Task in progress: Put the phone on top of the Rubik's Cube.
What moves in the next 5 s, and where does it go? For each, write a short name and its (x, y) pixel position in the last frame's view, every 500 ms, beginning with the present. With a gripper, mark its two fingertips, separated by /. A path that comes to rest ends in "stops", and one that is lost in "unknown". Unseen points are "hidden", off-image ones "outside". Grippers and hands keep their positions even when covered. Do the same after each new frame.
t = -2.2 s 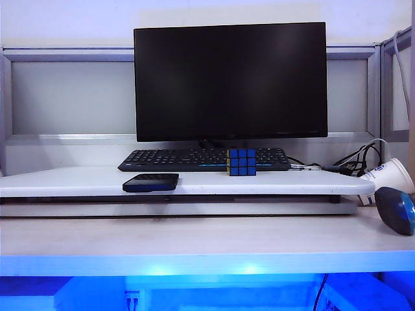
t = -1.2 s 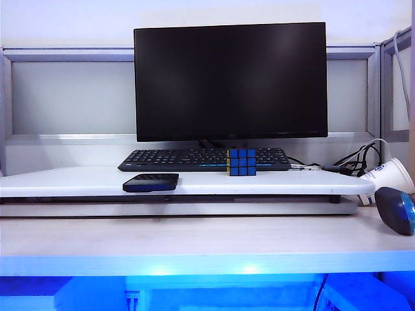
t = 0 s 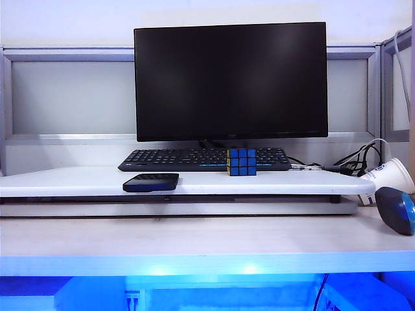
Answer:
black phone: (151, 183) (151, 183) (151, 183) (151, 183) (151, 183) (151, 183) (151, 183) (151, 183) (150, 182) (146, 179) (145, 163)
robot's right gripper: outside outside/(327, 36) (231, 55)/(247, 115) (195, 81)/(211, 137) (182, 129)/(199, 182) (167, 147)/(185, 197) (164, 153)/(180, 197) (167, 164)/(181, 199) (161, 171)/(171, 196) (165, 175)/(166, 179) (165, 163)/(166, 167)

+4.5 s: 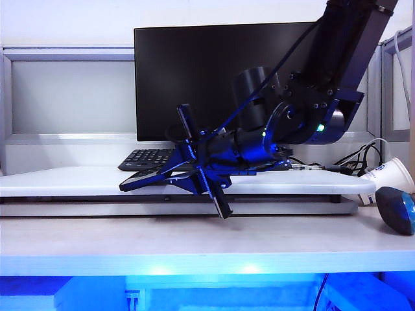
black phone: (146, 179) (145, 163) (159, 144) (199, 125) (222, 133) (237, 139) (242, 142) (243, 144) stops
robot's right gripper: (165, 175)/(166, 179) (165, 162)/(166, 167) (167, 131)/(168, 136) (214, 117)/(215, 121) (243, 126)/(244, 130) (256, 133)/(257, 137) (257, 135)/(258, 139) (258, 138)/(259, 141) (258, 137)/(259, 142) (256, 131)/(261, 146) (256, 130)/(266, 157)

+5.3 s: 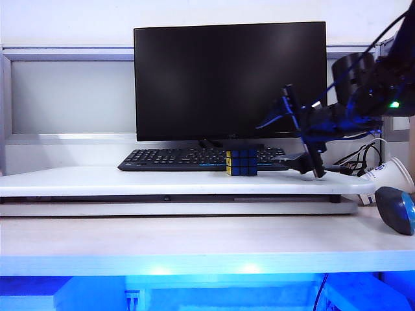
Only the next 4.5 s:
robot's right gripper: (263, 127)/(275, 159) (285, 105)/(295, 137) (313, 52)/(323, 82) (337, 43)/(351, 56) (392, 29)/(394, 30) outside outside outside outside outside

